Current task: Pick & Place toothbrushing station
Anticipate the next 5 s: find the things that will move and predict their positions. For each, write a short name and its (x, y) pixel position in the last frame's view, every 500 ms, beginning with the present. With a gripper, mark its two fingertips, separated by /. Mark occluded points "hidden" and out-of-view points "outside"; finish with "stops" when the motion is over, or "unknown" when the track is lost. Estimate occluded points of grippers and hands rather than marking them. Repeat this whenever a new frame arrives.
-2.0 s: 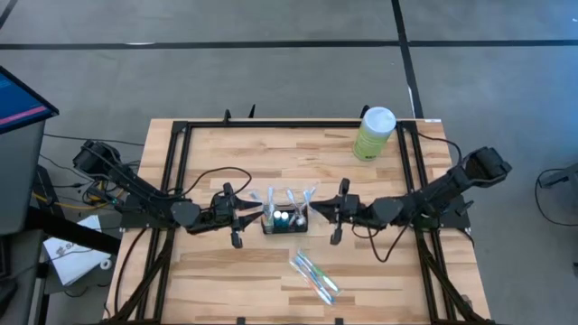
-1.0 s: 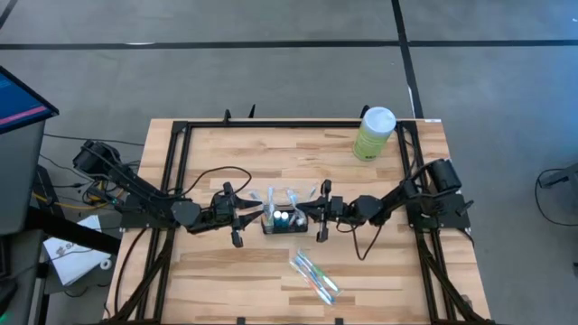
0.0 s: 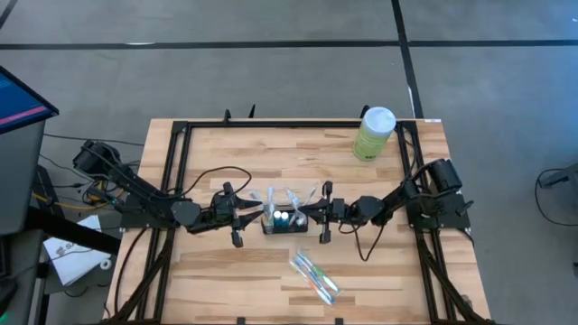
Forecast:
light blue toothbrush: (298, 210) (302, 206) (309, 197) (305, 206) (304, 210) stops
robot's right gripper: (298, 208)/(298, 208) (302, 202)/(302, 202) (310, 192)/(310, 192) (305, 201)/(305, 201) (304, 209)/(304, 209) (302, 213)/(302, 213) (304, 214)/(304, 214) (305, 218)/(305, 210) (311, 221)/(311, 214) (320, 251)/(318, 245) (317, 261)/(317, 256)

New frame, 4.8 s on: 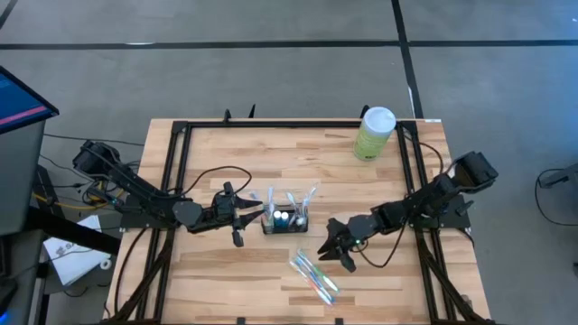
green toothbrush: (319, 271) (319, 271) (318, 271) (318, 270) (319, 270) (319, 270) (319, 270) (319, 270) (322, 263) (318, 260) (308, 247)
robot's right gripper: (319, 259)/(318, 253) (312, 270)/(311, 265) (309, 273)/(309, 268) (310, 270)/(309, 265) (311, 264)/(311, 259) (310, 262)/(310, 255) (310, 260)/(311, 252) (307, 262)/(308, 254) (308, 258)/(309, 258) (302, 257)/(302, 257) (297, 241)/(297, 241)

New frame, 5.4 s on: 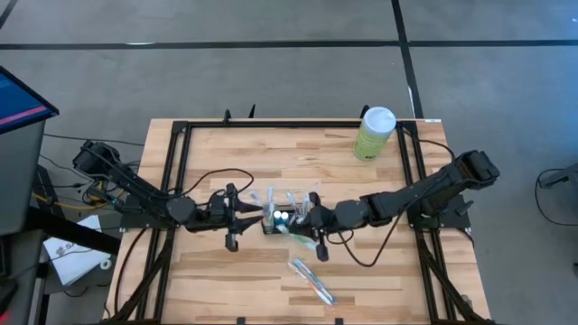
green toothbrush: (298, 237) (291, 225) (288, 218) (287, 217) (286, 217) (284, 216) (276, 213) (268, 206) (264, 199) (261, 191) (260, 185)
robot's left gripper: (263, 209)/(264, 216) (262, 206)/(262, 214) (267, 200)/(265, 208) (281, 203)/(279, 211) (281, 200)/(280, 207) (281, 204)/(281, 204) (268, 200)/(268, 200) (263, 188)/(262, 189) (256, 174)/(256, 174) (256, 164)/(256, 165) (254, 167)/(254, 168)
robot's right gripper: (289, 232)/(289, 232) (284, 216)/(284, 216) (282, 208)/(282, 208) (282, 207)/(282, 207) (282, 208)/(282, 208) (282, 208)/(282, 208) (284, 211)/(284, 207) (286, 216)/(286, 212) stops

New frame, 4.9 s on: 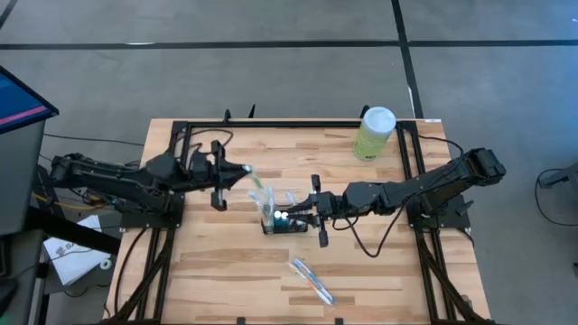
green toothbrush: (258, 184) (262, 192) (262, 200) (266, 207) (268, 211) stops
robot's left gripper: (251, 166)/(251, 167) (259, 174)/(259, 175) (257, 179)/(257, 180) (268, 189)/(268, 190) (271, 197)/(271, 198) (270, 200)/(271, 201) (269, 201)/(269, 202) (268, 201)/(268, 202) (267, 202)/(267, 203) (266, 201)/(267, 206) (264, 198)/(266, 209)

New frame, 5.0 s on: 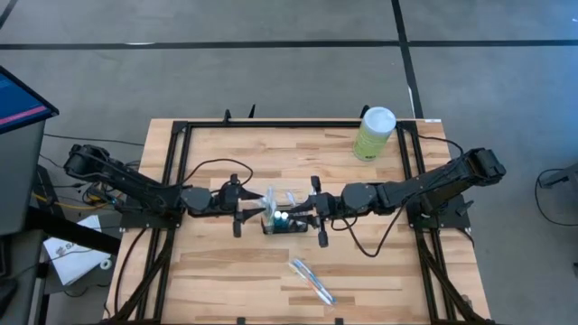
blue toothbrush: (314, 279) (314, 279) (314, 279) (314, 279) (314, 279) (314, 279) (314, 279) (315, 279) (318, 273) (309, 265) (311, 249)
robot's right gripper: (287, 217)/(287, 213) (295, 233)/(294, 229) (316, 258)/(315, 255) (314, 270)/(313, 267) (311, 274)/(311, 271) (310, 276)/(310, 273) (309, 275)/(309, 268) (307, 275)/(307, 267) (306, 270)/(306, 270) (299, 263)/(299, 263) (301, 248)/(301, 248)

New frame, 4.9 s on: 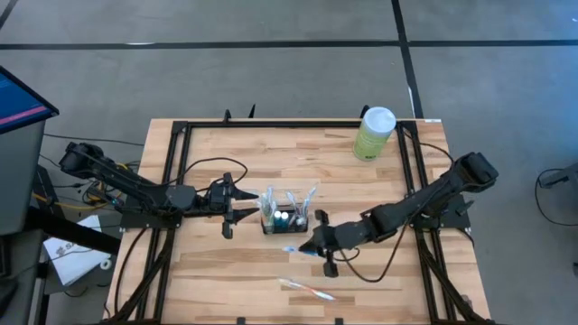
blue toothbrush: (309, 253) (320, 233) (312, 197) (308, 185) (299, 189) (296, 196) (296, 200) (295, 203) stops
robot's right gripper: (299, 251)/(299, 251) (309, 227)/(309, 227) (310, 192)/(310, 192) (309, 175)/(309, 175) (297, 178)/(297, 178) (297, 186)/(297, 186) (298, 192)/(298, 192) (296, 198)/(296, 198) (295, 202)/(295, 202) (294, 204)/(295, 202) (304, 203)/(305, 198)

